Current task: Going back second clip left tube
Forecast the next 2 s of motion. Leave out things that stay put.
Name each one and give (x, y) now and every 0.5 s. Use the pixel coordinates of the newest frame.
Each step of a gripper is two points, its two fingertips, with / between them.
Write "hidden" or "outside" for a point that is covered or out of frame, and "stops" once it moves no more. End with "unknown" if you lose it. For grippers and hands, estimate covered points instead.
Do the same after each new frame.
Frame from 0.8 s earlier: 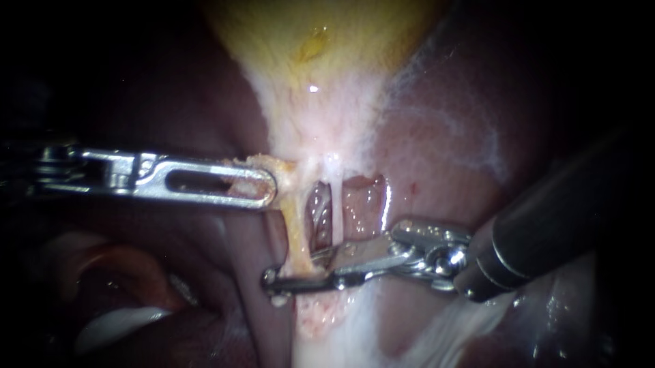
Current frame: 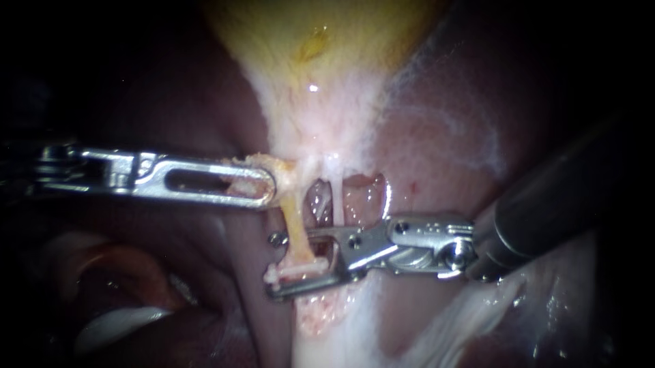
yellowish tissue tube: (294, 229) (294, 229) (297, 229) (306, 227) (313, 225)
left gripper: (274, 190)/(270, 183) (274, 190)/(270, 183) (278, 190)/(274, 183) (292, 186)/(288, 179) (305, 181)/(301, 175)
right gripper: (271, 238)/(270, 294) (344, 206)/(345, 267) (394, 182)/(397, 247) (404, 178)/(407, 242) (403, 179)/(405, 243)

